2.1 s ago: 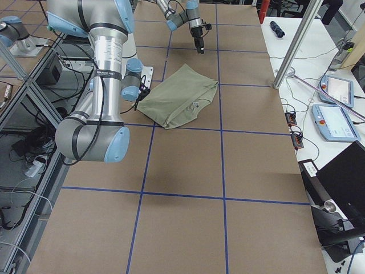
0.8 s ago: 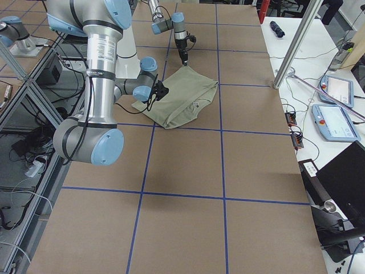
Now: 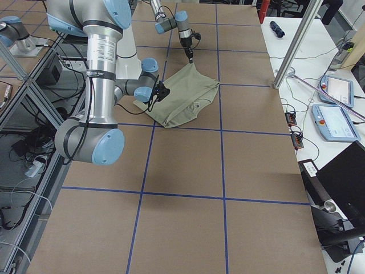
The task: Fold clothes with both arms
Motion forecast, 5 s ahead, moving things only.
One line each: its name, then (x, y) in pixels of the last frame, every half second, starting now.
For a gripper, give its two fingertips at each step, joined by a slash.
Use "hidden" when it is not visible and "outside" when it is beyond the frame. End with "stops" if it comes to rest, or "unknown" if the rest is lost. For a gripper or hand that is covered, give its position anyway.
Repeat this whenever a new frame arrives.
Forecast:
olive green shirt: (180, 95) (193, 88) (206, 82) (209, 82) (212, 83) stops
robot's left gripper: (191, 63)/(191, 64) (213, 59)/(213, 60) (241, 59)/(241, 59) (249, 59)/(250, 60) (234, 50)/(236, 51) (228, 47)/(230, 48) stops
robot's right gripper: (160, 96)/(149, 104) (164, 93)/(153, 102) (170, 90)/(160, 99) (177, 88)/(167, 98) (190, 82)/(182, 91) (191, 78)/(189, 87) (184, 78)/(186, 86) (181, 84)/(183, 91) (179, 94)/(181, 101) (182, 95)/(185, 103) (187, 85)/(185, 93)

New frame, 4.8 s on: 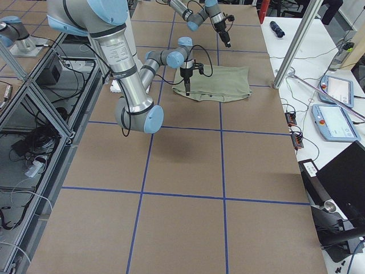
robot's left gripper: (227, 47)/(229, 47) (227, 47)/(229, 48) (227, 47)/(229, 48) (227, 47)/(229, 48) (227, 48)/(229, 48) (227, 48)/(229, 48) (227, 48)/(229, 48) (227, 47)/(229, 48) (221, 49)/(224, 49) (203, 52)/(206, 51) (183, 59)/(187, 59)
robot's right gripper: (186, 88)/(188, 96) (184, 83)/(177, 91) (180, 85)/(171, 92) (181, 85)/(173, 91) (182, 86)/(174, 92) (182, 87)/(176, 92) (178, 89)/(178, 90) (177, 88)/(177, 88) (174, 90)/(174, 91) (173, 93)/(172, 93) (172, 93)/(171, 93)

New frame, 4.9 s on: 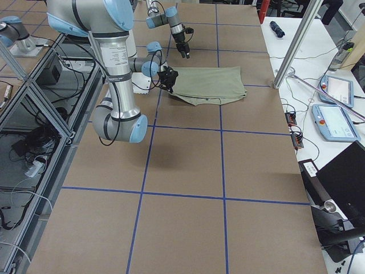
olive green shirt: (207, 85) (207, 85) (207, 85) (207, 85) (207, 85) (207, 85) (206, 85) (201, 83) (199, 82) (202, 83) (206, 84)
robot's left gripper: (185, 58)/(189, 58) (174, 63)/(177, 65) (169, 66)/(172, 67) (169, 67)/(171, 68) (168, 68)/(170, 69) (168, 69)/(169, 70) (169, 68)/(169, 68) (163, 67)/(163, 67) (158, 59)/(158, 59) (171, 50)/(171, 50) (189, 46)/(189, 46)
robot's right gripper: (172, 93)/(171, 93) (172, 92)/(171, 92) (172, 92)/(171, 92) (172, 92)/(171, 92) (172, 92)/(171, 92) (172, 92)/(172, 92) (172, 91)/(172, 91) (168, 88)/(167, 88) (164, 82)/(163, 82) (175, 75)/(175, 75) (193, 77)/(193, 77)

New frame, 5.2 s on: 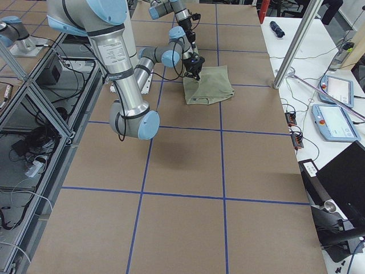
robot's left gripper: (194, 49)/(194, 49) (205, 52)/(206, 52) (215, 54)/(215, 54) (221, 57)/(221, 57) (228, 57)/(228, 57) (236, 49)/(239, 50) (236, 45)/(238, 47) (235, 27)/(235, 30) (233, 8)/(231, 11) outside outside
robot's right gripper: (199, 80)/(198, 80) (211, 84)/(210, 84) (217, 87)/(217, 87) (221, 89)/(221, 89) (227, 91)/(225, 92) (242, 95)/(235, 103) (243, 98)/(238, 108) (245, 119)/(243, 132) (241, 146)/(242, 163) (238, 163)/(241, 182) (235, 157)/(238, 176)

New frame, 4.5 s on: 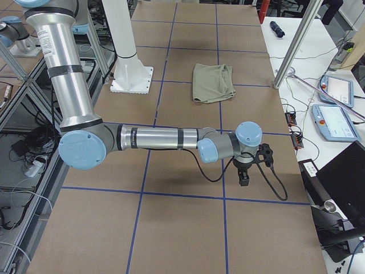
robot's right gripper: (238, 163)/(242, 182) (234, 156)/(237, 176) (230, 158)/(232, 178) (227, 161)/(229, 180) (226, 162)/(228, 181) (224, 165)/(225, 183) (214, 170)/(214, 189) (207, 173)/(207, 192) (206, 167)/(206, 186) (203, 157)/(203, 175) (202, 156)/(202, 174)

